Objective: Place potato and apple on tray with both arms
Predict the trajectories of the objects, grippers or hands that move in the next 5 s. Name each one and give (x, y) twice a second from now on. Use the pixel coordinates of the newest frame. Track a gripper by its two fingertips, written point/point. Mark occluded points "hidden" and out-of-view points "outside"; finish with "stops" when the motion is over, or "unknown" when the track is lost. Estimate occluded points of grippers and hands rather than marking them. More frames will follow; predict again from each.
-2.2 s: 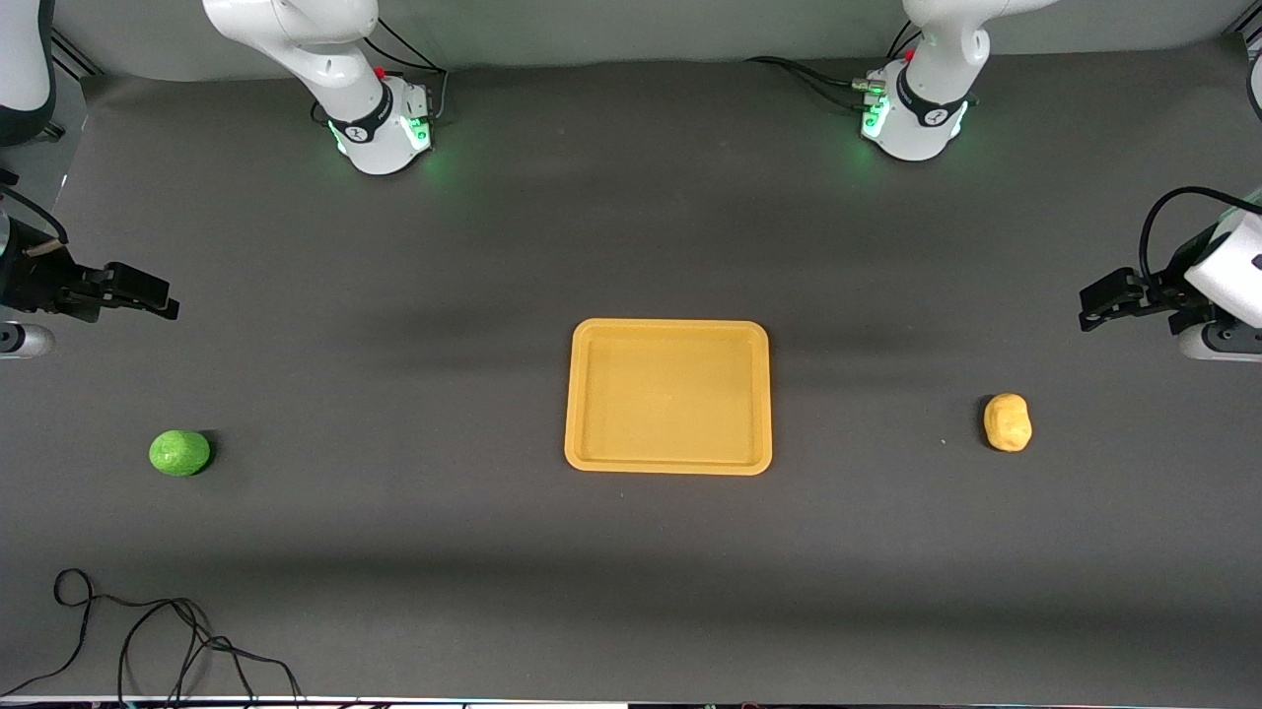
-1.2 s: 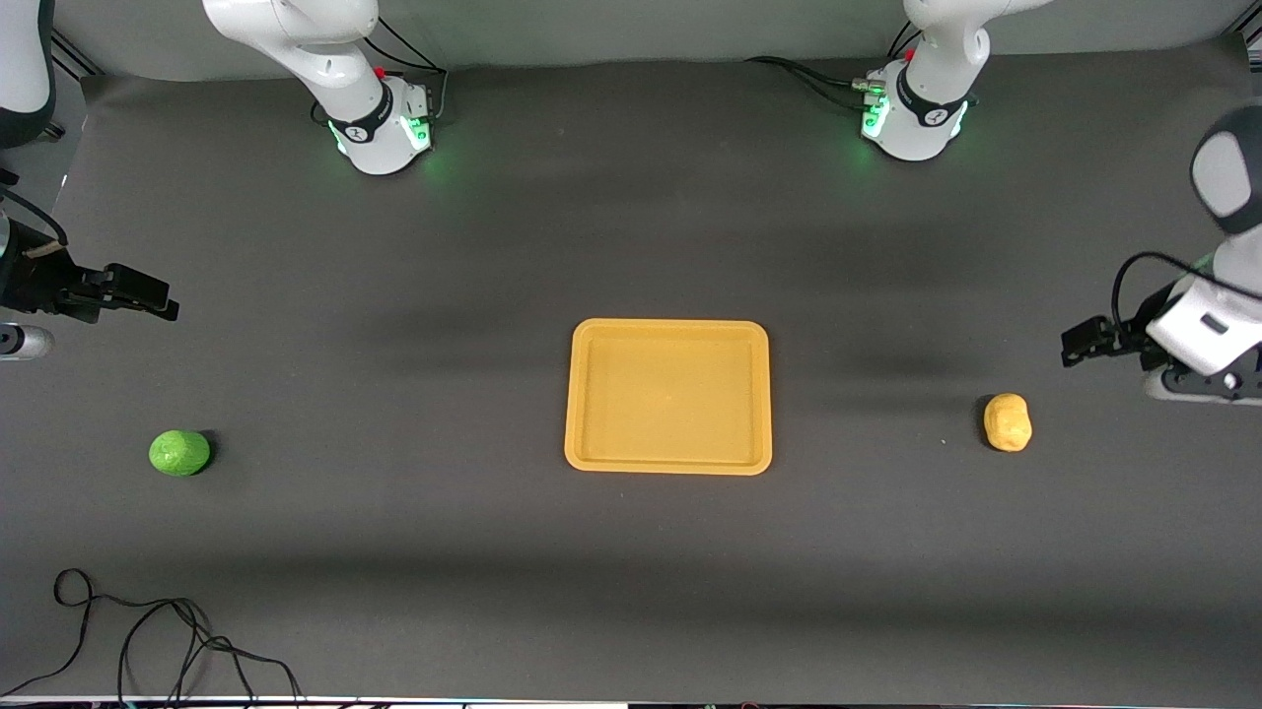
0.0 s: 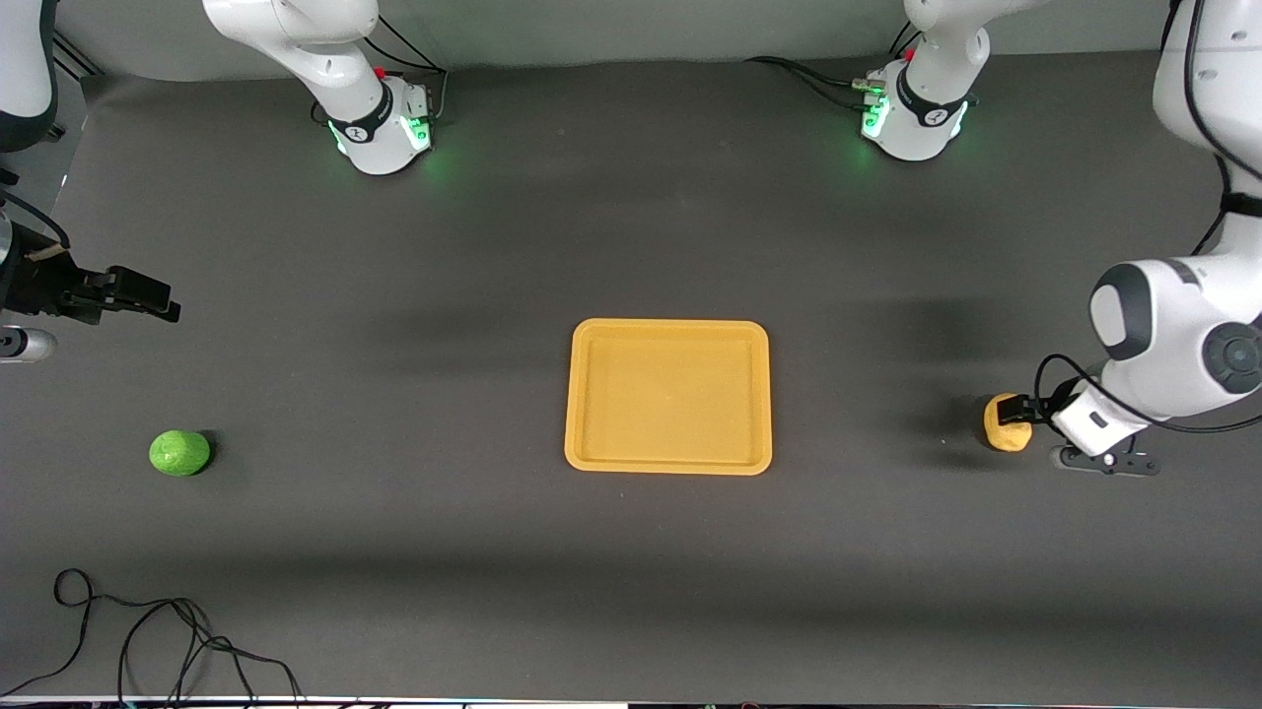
yellow potato: (1008, 421) (1008, 421) hidden hidden hidden hidden (739, 400) stops
green apple: (179, 453) (179, 453) (179, 453) (179, 453) (179, 453) (179, 453) (179, 453) (179, 453) (156, 470) (71, 431) (242, 398)
robot's left gripper: (1002, 420)/(1056, 425) (986, 414)/(1025, 418) (966, 441)/(1000, 439) (751, 398)/(785, 395) (723, 389)/(755, 388) (716, 391)/(768, 389) (814, 409)/(875, 397) (1003, 350)/(1084, 346) (1057, 320)/(1139, 321) (1046, 315)/(1125, 321) (1055, 324)/(1133, 329)
robot's right gripper: (103, 317)/(175, 315) (107, 320)/(179, 318) (89, 337)/(160, 335) outside/(28, 342) (18, 402)/(83, 393) (96, 431)/(150, 423) (140, 441)/(189, 436) (154, 445)/(199, 440) (143, 469)/(179, 462) (41, 429)/(87, 418) (162, 381)/(212, 373)

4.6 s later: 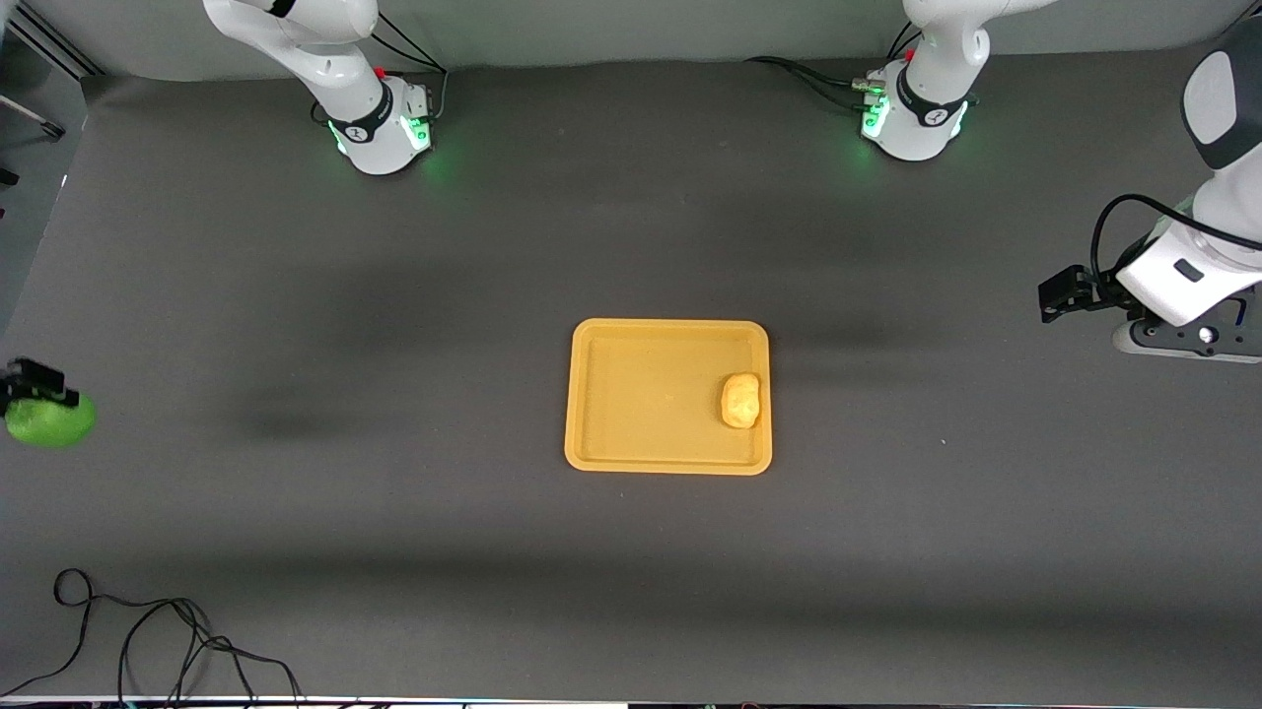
green apple: (49, 418) (289, 393) (529, 369) (671, 373) (671, 402) stops
robot's left gripper: (1048, 315)/(1127, 321) (1052, 324)/(1130, 328) (1064, 322)/(1141, 324) (1080, 315)/(1158, 317) (1085, 303)/(1163, 307) (1111, 303)/(1191, 306) (1107, 312)/(1186, 316) (1091, 325)/(1170, 330) (1086, 311)/(1165, 316) (1106, 293)/(1191, 298) (1080, 290)/(1164, 299)
robot's right gripper: (28, 412)/(76, 400) (223, 375)/(273, 368) (553, 326)/(600, 331) (657, 363)/(697, 370) (652, 392)/(688, 399) (647, 396)/(683, 403) (640, 380)/(695, 390) (561, 303)/(630, 319) (363, 300)/(438, 316) (198, 291)/(267, 304) (105, 300)/(172, 308)

